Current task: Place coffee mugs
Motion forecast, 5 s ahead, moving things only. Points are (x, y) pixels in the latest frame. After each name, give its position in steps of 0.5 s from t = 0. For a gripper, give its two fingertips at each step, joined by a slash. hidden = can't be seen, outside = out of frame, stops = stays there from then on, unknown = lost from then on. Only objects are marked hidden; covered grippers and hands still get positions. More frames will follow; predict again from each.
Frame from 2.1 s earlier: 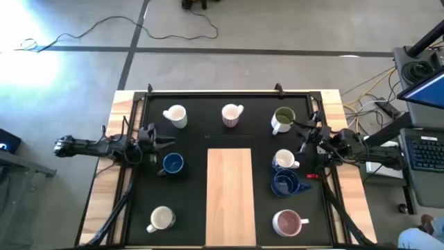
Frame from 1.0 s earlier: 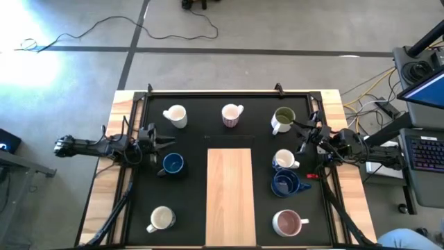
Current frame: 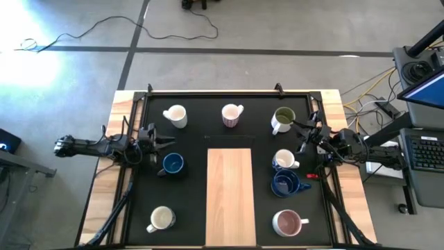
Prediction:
right gripper: (293, 122)/(291, 126) (293, 122)/(291, 126) (293, 122)/(291, 126) (293, 122)/(291, 126) (293, 122)/(291, 126) (293, 122)/(291, 126) (293, 121)/(291, 124) (294, 117)/(291, 121) (294, 113)/(292, 116) (292, 113)/(290, 117) (293, 118)/(291, 122)

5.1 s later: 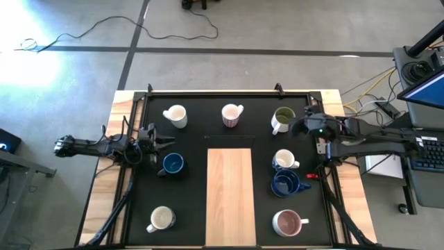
white mug with green interior: (283, 120) (283, 120) (283, 120) (282, 120) (281, 120) (278, 120) (271, 120) (266, 120) (265, 121) (264, 123) (267, 127)
right gripper: (293, 119)/(291, 124) (284, 120)/(284, 124) (282, 117)/(281, 123) (281, 116)/(279, 122) (280, 116)/(276, 122) (278, 115)/(274, 122) (273, 116)/(269, 122) (268, 117)/(265, 122) (266, 118)/(264, 123) (265, 119)/(262, 125) (268, 123)/(265, 129)

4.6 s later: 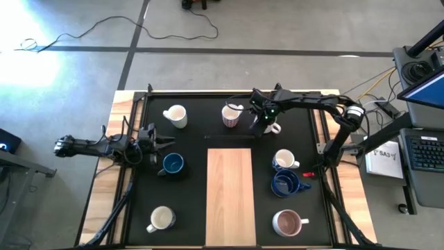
white mug with green interior: (264, 123) (268, 128) (271, 133) (271, 145) (259, 157) (248, 160) (244, 159) stops
right gripper: (265, 119)/(262, 125) (268, 124)/(266, 130) (271, 129)/(269, 134) (272, 142)/(270, 147) (261, 154)/(260, 159) (250, 157)/(250, 162) (246, 156)/(246, 161) (247, 153)/(246, 159) (258, 157)/(259, 164) (274, 169)/(277, 176) (279, 176)/(281, 182)

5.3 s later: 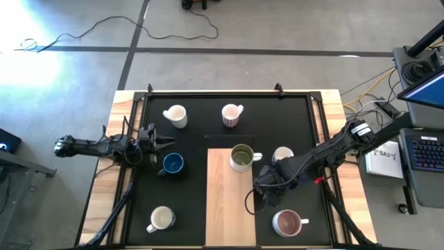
large navy blue mug: (282, 181) (271, 181) (261, 182) (254, 183) (250, 183) (246, 183) stops
right gripper: (278, 176)/(280, 181) (270, 177)/(272, 182) (261, 179)/(263, 184) (255, 180)/(257, 185) (251, 180)/(253, 185) (248, 180)/(250, 185) (246, 180)/(249, 184) (245, 179)/(248, 184) (246, 177)/(249, 183) (251, 174)/(255, 181) (262, 171)/(265, 178)

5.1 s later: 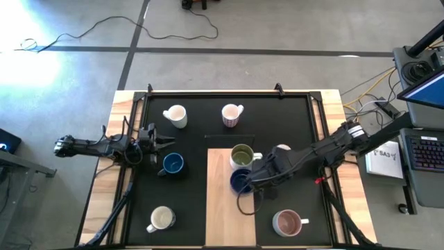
white mug with blue pattern: (282, 156) (282, 156) (282, 156) (282, 157) (280, 169) (271, 181) (262, 194) (256, 199) (250, 202) (247, 204) (247, 205)
right gripper: (264, 170)/(267, 177) (272, 161)/(275, 169) (280, 153)/(282, 160) (280, 156)/(281, 160) (279, 166)/(280, 171) (271, 179)/(273, 183) (262, 192)/(265, 196) (257, 197)/(260, 201) (253, 200)/(255, 204) stops

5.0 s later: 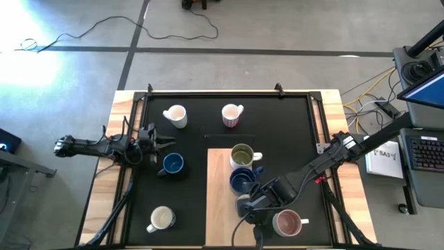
white mug with pink interior: (288, 223) (288, 223) (288, 223) (288, 223) (288, 223) hidden hidden hidden hidden hidden (266, 228)
right gripper: (251, 201)/(255, 206) (255, 199)/(259, 206) (256, 199)/(260, 206) (257, 199)/(261, 205) (264, 201)/(268, 207) (282, 215)/(288, 219) (286, 220)/(292, 224) (286, 220)/(291, 224) (283, 221)/(287, 225) (277, 223)/(281, 227) (271, 225)/(276, 228)

